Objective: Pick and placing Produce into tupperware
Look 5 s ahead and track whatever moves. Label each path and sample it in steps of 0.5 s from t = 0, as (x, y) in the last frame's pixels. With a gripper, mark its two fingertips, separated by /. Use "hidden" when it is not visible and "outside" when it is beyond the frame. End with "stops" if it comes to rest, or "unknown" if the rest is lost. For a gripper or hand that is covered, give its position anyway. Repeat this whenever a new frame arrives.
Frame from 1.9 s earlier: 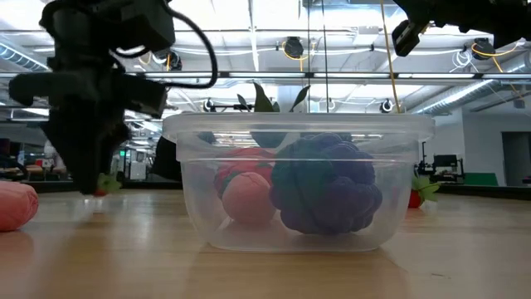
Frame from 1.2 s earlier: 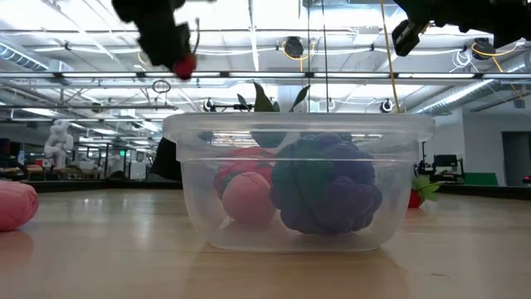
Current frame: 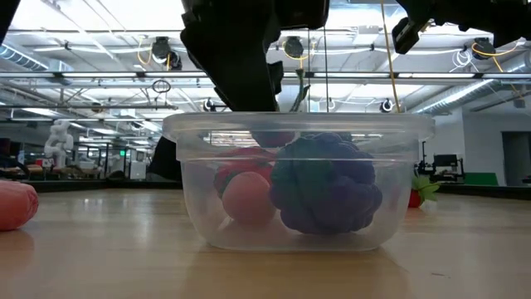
red cherry with green stem: (273, 129) (271, 129) (268, 135) (263, 152) (254, 168) (248, 177) stops
robot's left gripper: (277, 145)/(272, 135) (275, 141)/(269, 130) (272, 151)/(266, 140) (269, 169)/(263, 160) (272, 172)/(266, 156) (273, 114)/(268, 84) (239, 100)/(227, 77) (219, 71)/(210, 58) (184, 57)/(175, 48) (115, 111)/(103, 102) (48, 137)/(33, 117)

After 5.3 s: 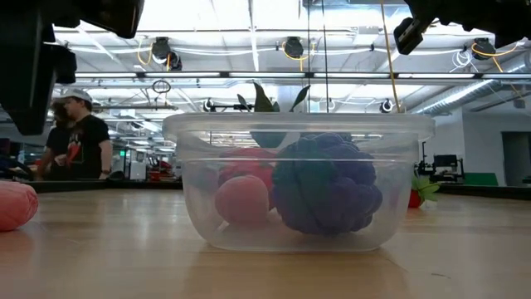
pink plush sweet potato: (12, 205) (12, 205) (12, 205) (12, 205) (10, 205) (8, 205) (7, 204) (8, 204) (14, 186) (81, 120) (163, 42)
robot's left gripper: (34, 135)/(19, 113) (50, 135)/(37, 115) (33, 140)/(13, 121) outside (31, 190)/(12, 183) (14, 225)/outside (8, 229)/outside (2, 230)/outside (14, 210)/outside (65, 149)/(53, 142) (175, 61)/(172, 45)

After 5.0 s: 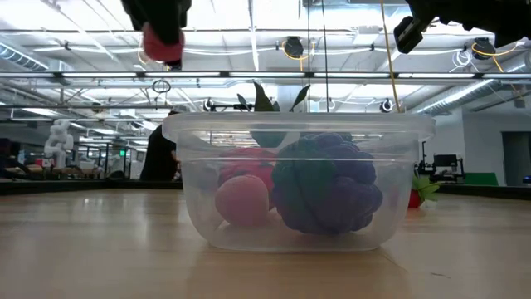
pink plush sweet potato: (163, 42) (236, 58) (295, 96) hidden hidden hidden hidden hidden hidden hidden hidden
robot's left gripper: (175, 61)/(172, 45) (257, 53)/(259, 34) (301, 119)/(308, 106) (332, 130)/(341, 120) (331, 142)/(339, 135) (331, 156)/(339, 152) (333, 160)/(341, 156) (329, 176)/(337, 174) (328, 174)/(340, 171) (322, 166)/(338, 158) (279, 90)/(284, 75)

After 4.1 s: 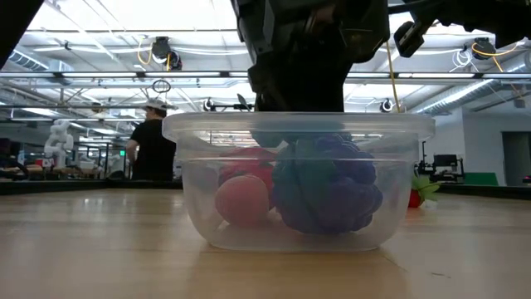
robot's left gripper: (328, 174)/(341, 170) (319, 150)/(333, 139) (259, 84)/(261, 73) (202, 80)/(200, 79) (184, 69)/(183, 69) (146, 97)/(147, 97) (142, 117)/(143, 117) stops
robot's right gripper: outside outside outside outside outside (359, 39)/(359, 39) (339, 108)/(339, 108) (338, 123)/(339, 129) (339, 121)/(341, 129) (327, 125)/(330, 132) (325, 153)/(329, 158)

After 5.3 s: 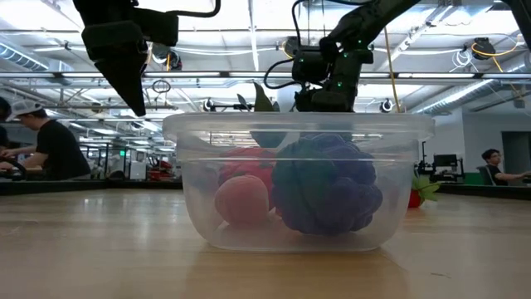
robot's right gripper: (324, 153)/(330, 158) (328, 153)/(336, 160) (317, 149)/(325, 158) (320, 157)/(328, 165) (322, 162)/(330, 169) (324, 167)/(332, 174) (321, 167)/(331, 174) (330, 178)/(338, 184) (321, 178)/(330, 184) stops

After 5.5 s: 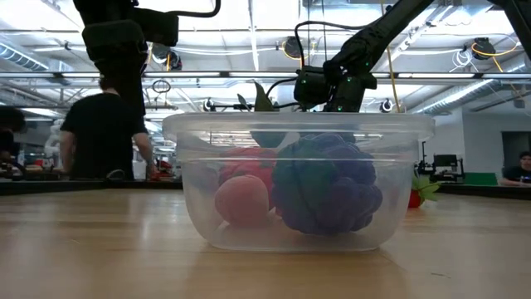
purple striped onion: hidden hidden hidden (334, 141) (315, 68) (303, 17) (294, 71) (291, 100) (295, 118) (303, 138) (304, 141)
robot's right gripper: (321, 179)/(327, 182) (322, 177)/(328, 182) (321, 157)/(326, 163) (323, 118)/(322, 130) (313, 52)/(306, 73) outside/(291, 26) (297, 69)/(281, 85) (294, 87)/(278, 102) (310, 127)/(293, 137) (309, 127)/(292, 136) (313, 130)/(297, 141)

